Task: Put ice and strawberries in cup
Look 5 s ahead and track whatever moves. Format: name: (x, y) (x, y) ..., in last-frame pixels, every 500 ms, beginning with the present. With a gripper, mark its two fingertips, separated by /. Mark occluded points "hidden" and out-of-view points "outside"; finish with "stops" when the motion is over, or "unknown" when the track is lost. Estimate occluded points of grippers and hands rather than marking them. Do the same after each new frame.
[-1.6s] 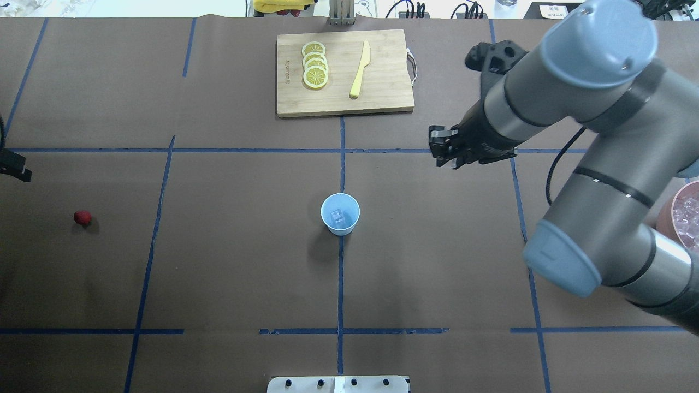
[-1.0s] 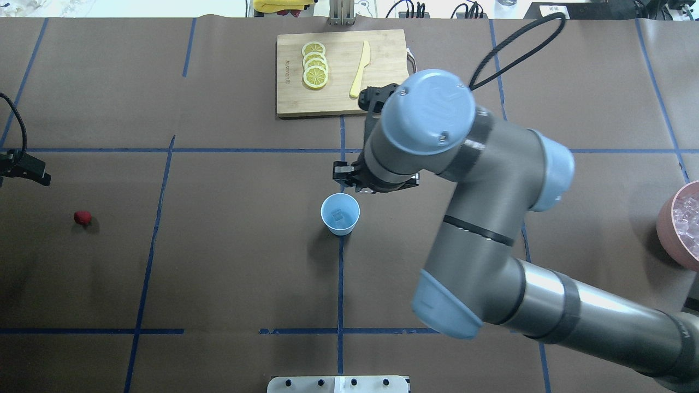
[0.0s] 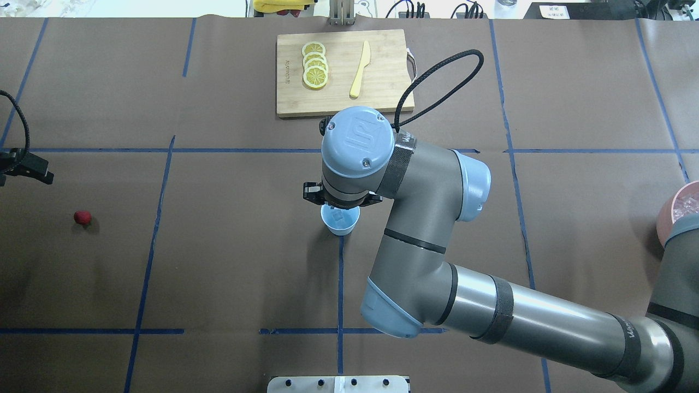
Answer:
clear ice cube: (340, 209) (338, 216) (337, 223) stops
robot's left gripper: (5, 180)/(49, 179) (6, 179)/(51, 178) (10, 176)/(54, 176) (26, 184)/(70, 184) (57, 199)/(97, 197) (63, 209)/(102, 206) (66, 213)/(104, 211) (64, 217)/(100, 215) (64, 221)/(95, 219) (68, 220)/(98, 218) (70, 219)/(100, 217)
robot's right gripper: (334, 204)/(345, 204) (332, 205)/(347, 206) (317, 202)/(361, 205) (320, 184)/(367, 188) (346, 147)/(395, 152) (370, 131)/(419, 136) (374, 130)/(423, 135) (374, 132)/(423, 136) (374, 134)/(423, 138) (376, 135)/(425, 139) (379, 137)/(427, 141)

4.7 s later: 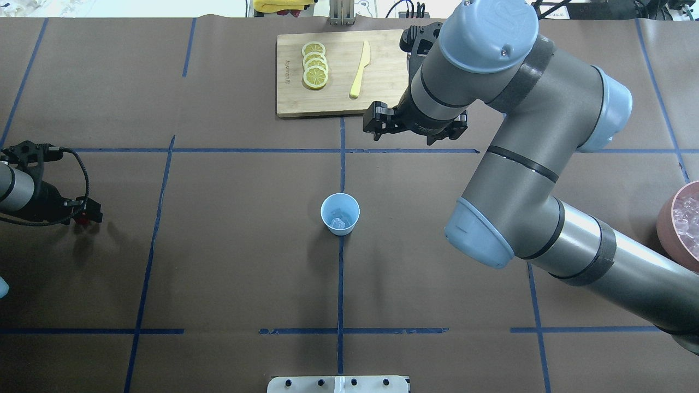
red strawberry: (83, 218) (83, 218) (83, 218) hidden hidden (145, 177) (199, 184) (282, 201) (323, 213) (337, 210) (340, 212)
robot's left gripper: (69, 219)/(99, 218) (70, 219)/(100, 217) (71, 219)/(98, 217) (78, 218)/(92, 217) (76, 213)/(89, 212) (100, 192)/(116, 190) (200, 188)/(216, 185) (282, 201)/(297, 198) (317, 216)/(332, 214) (329, 213)/(343, 210) (330, 212)/(346, 210)
robot's right gripper: (377, 136)/(426, 140) (379, 137)/(427, 141) (380, 138)/(428, 142) (380, 141)/(428, 145) (379, 142)/(427, 146) (413, 141)/(461, 143) (517, 123)/(564, 119) (637, 105)/(682, 97) outside outside outside

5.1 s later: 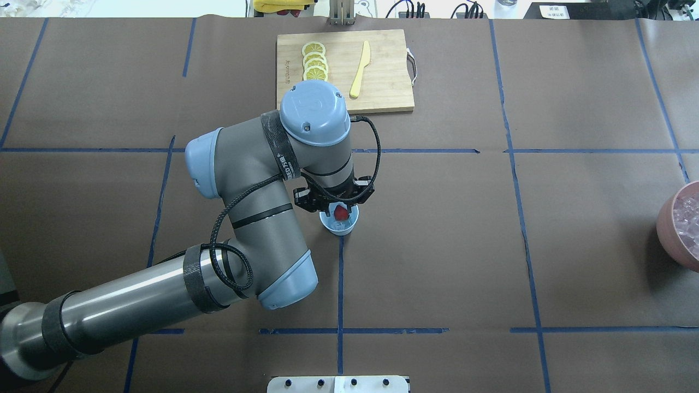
robot's left gripper: (329, 212)/(347, 209) (311, 205)/(355, 198) (240, 169)/(288, 168) (140, 135)/(190, 140) (22, 107)/(73, 119) outside outside outside outside stops

